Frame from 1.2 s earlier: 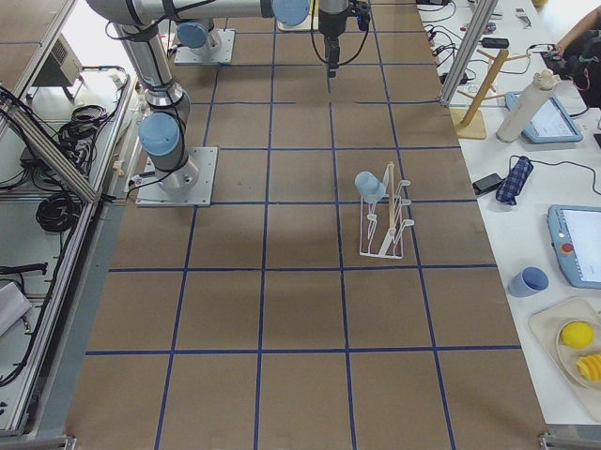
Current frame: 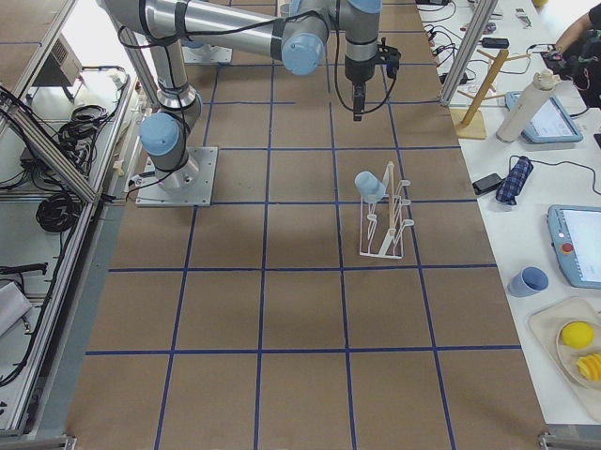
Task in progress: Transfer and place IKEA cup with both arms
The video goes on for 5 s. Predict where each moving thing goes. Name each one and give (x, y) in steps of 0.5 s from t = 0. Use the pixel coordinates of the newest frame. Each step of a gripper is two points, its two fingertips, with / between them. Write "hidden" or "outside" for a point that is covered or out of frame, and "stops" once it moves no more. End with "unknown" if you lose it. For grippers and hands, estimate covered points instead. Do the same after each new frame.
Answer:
light blue cup: (370, 187) (370, 187) (370, 187) (370, 187) (370, 187) (370, 187) (370, 187) (370, 187) (369, 180) (368, 173) (366, 165)
robot's right gripper: (357, 98)/(357, 118) (370, 139)/(371, 162) (372, 160)/(375, 182) (369, 167)/(371, 188) (365, 170)/(368, 191) (366, 171)/(369, 192) (366, 174)/(368, 193) (366, 175)/(368, 193) (366, 177)/(368, 192) (369, 173)/(371, 188) (362, 154)/(364, 169)

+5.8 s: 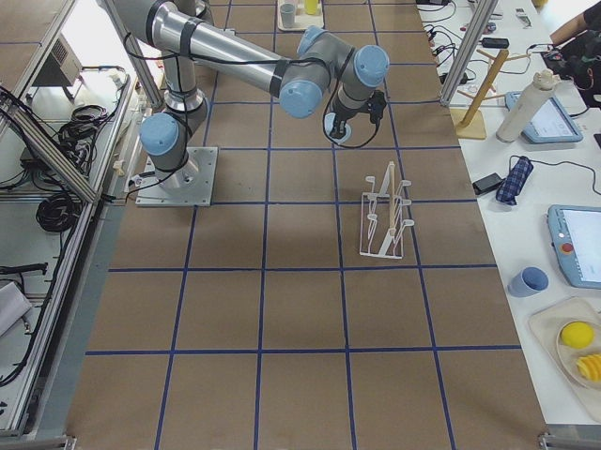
robot's right gripper: (335, 118)/(333, 136) (328, 69)/(320, 88) (332, 34)/(320, 51) (325, 11)/(309, 25) (324, 4)/(304, 12) outside/(307, 2) outside outside outside outside outside/(307, 1)

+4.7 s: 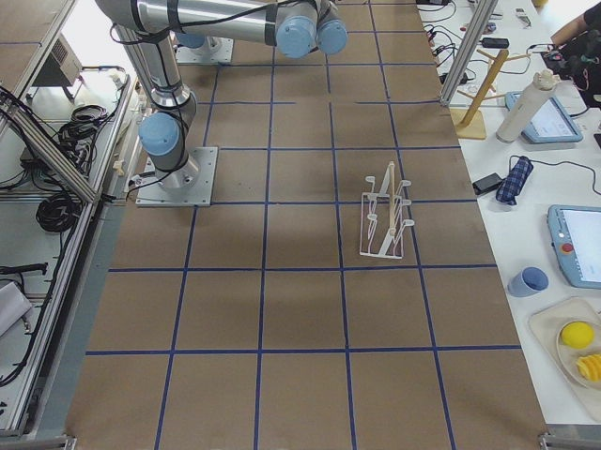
robot's left gripper: outside outside outside outside (331, 10)/(331, 9) (322, 13)/(322, 13) (310, 4)/(310, 5) (314, 8)/(314, 8) (318, 14)/(318, 15) (316, 18)/(315, 18) (313, 21)/(313, 21)
robot's right gripper: outside/(303, 1) outside/(312, 2) (345, 4)/(320, 20) (340, 33)/(320, 53) (333, 63)/(322, 82) (337, 78)/(336, 95) (334, 70)/(338, 87) (327, 58)/(331, 75) (322, 60)/(326, 77) stops

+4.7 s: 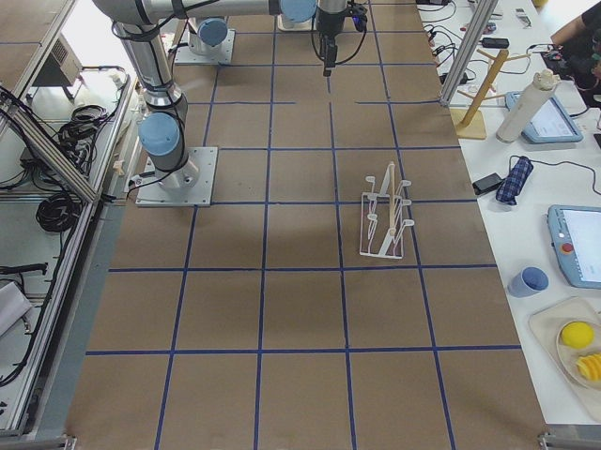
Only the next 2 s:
robot's left gripper: (314, 19)/(314, 20) (312, 21)/(312, 22) (312, 8)/(310, 16) outside outside

